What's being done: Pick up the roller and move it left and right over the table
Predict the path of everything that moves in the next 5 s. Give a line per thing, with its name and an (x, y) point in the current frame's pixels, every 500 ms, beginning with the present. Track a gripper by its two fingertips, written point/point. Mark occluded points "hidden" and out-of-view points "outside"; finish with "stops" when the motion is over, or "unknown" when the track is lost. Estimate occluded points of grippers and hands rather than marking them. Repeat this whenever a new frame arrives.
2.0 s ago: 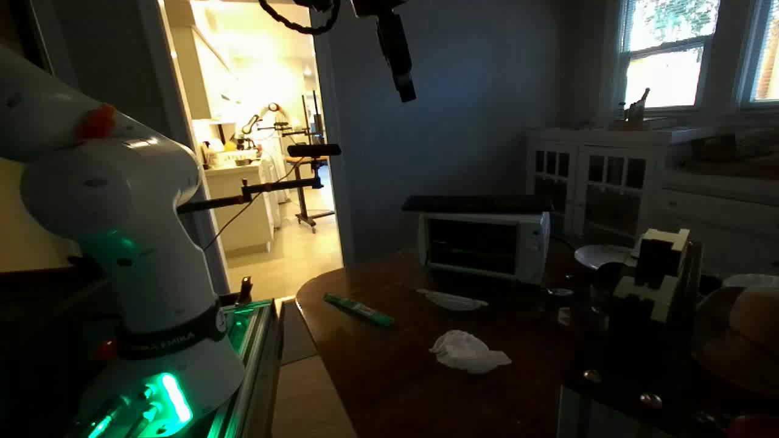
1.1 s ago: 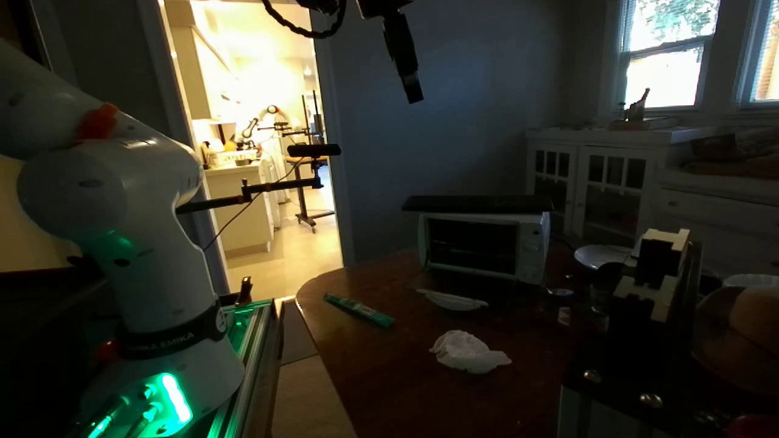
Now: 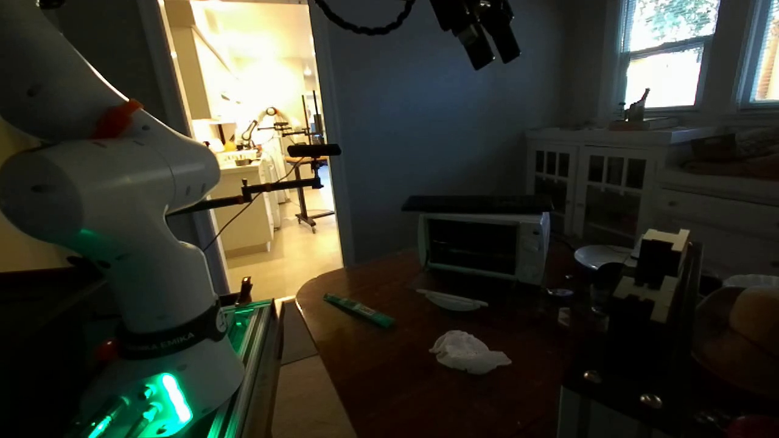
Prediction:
gripper: (489, 63)/(514, 59) (538, 75)/(570, 65) (580, 136)/(609, 121) (592, 189)/(621, 166) (610, 228)/(631, 191) (620, 272)/(634, 229) (628, 289)/(640, 243) (625, 291)/(637, 246) (633, 305)/(643, 262) (636, 318)/(646, 277) (638, 325)/(648, 287)

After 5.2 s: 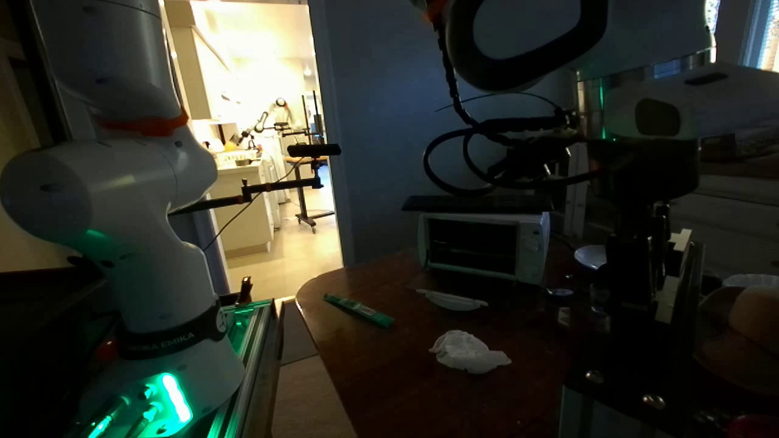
wooden roller with block handle: (635, 344) (637, 345) (634, 344) (633, 344) (634, 345) (634, 347) (620, 342) (583, 328) (548, 311) (514, 289) (487, 280)
gripper: (641, 327)/(650, 289) (642, 329)/(651, 294) (639, 330)/(647, 297) (637, 334)/(645, 303) (637, 334)/(645, 303) (632, 333)/(648, 304) (629, 312)/(650, 286) (593, 290)/(614, 267) (539, 272)/(557, 252) (504, 249)/(515, 231) (469, 247)/(478, 230)

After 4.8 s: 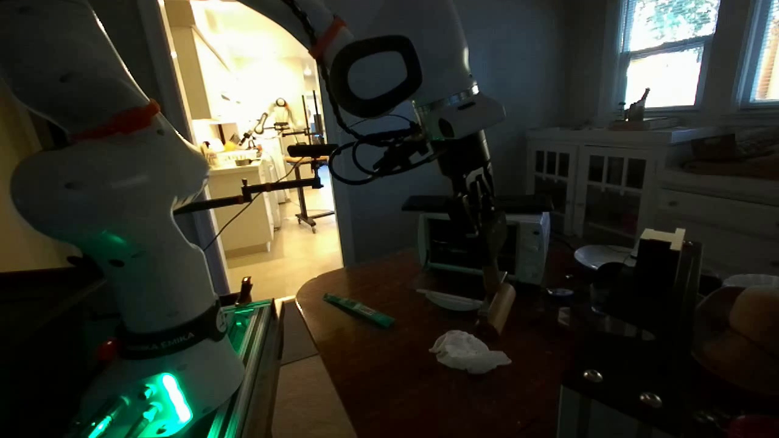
wooden roller with block handle: (494, 276) (477, 284) (460, 293) (448, 302) (453, 311) (454, 313) (454, 314) (457, 317) (463, 321) (469, 324) (496, 329)
gripper: (481, 249)/(490, 231) (468, 246)/(477, 229) (450, 263)/(459, 247) (439, 277)/(450, 262) (449, 287)/(460, 271) (449, 287)/(459, 272) (447, 287)/(457, 273) (450, 290)/(460, 276) (456, 295)/(466, 280) (462, 296)/(472, 281) (484, 305)/(495, 290)

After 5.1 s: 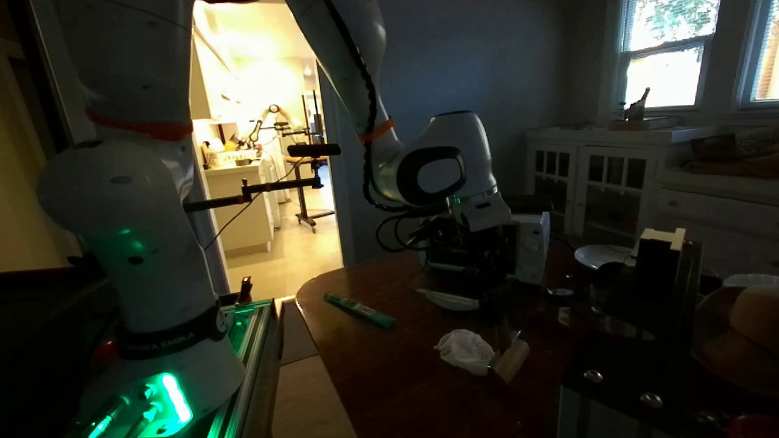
wooden roller with block handle: (503, 331) (507, 332) (491, 322) (462, 308) (440, 302) (430, 301) (432, 301) (454, 309) (487, 324) (495, 334) (467, 319)
crumpled white cloth: (470, 350) (470, 350) (467, 344) (453, 335) (442, 330) (442, 331) (443, 333) (453, 339) stops
gripper: (490, 310)/(502, 294) (494, 312)/(505, 296) (480, 300)/(490, 285) (452, 288)/(462, 274) (435, 284)/(445, 271) (423, 286)/(435, 273) (428, 289)/(441, 276) (449, 294)/(462, 280) (485, 310)/(497, 294) (490, 320)/(502, 303) (462, 304)/(474, 289)

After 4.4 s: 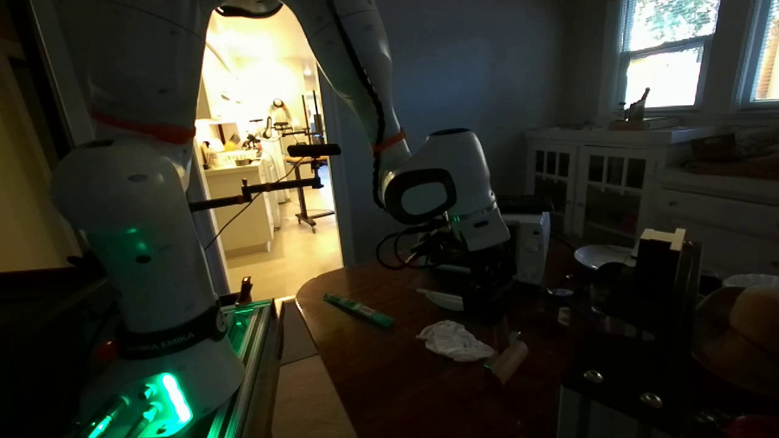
wooden roller with block handle: (500, 337) (472, 322) (446, 309) (435, 309) (436, 310) (455, 316) (476, 325) (497, 336) (519, 346) stops
crumpled white cloth: (454, 341) (453, 340) (451, 340) (448, 341) (452, 344) (465, 350) (472, 353) stops
gripper: (492, 321)/(504, 304) (470, 307)/(482, 292) (442, 299)/(455, 285) (425, 301)/(438, 288) (434, 307)/(448, 293) (454, 312)/(467, 296) (481, 319)/(493, 302) (502, 331)/(513, 312) (510, 334)/(521, 314) (512, 329)/(525, 309) (505, 318)/(521, 300)

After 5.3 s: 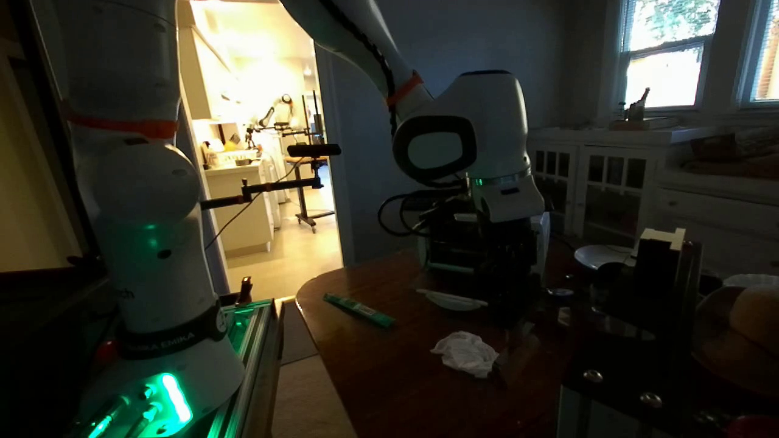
wooden roller with block handle: (516, 335) (520, 336) (527, 341) (540, 344) (554, 336) (568, 326) (580, 324) (596, 330) (614, 340) (629, 346) (633, 345)
gripper: (503, 311)/(520, 294) (506, 307)/(524, 291) (518, 309)/(536, 291) (534, 314)/(553, 295) (550, 313)/(569, 292) (558, 301)/(577, 280) (574, 305)/(592, 282) (590, 315)/(605, 290) (610, 326)/(624, 300) (629, 334)/(642, 306) (636, 337)/(648, 302)

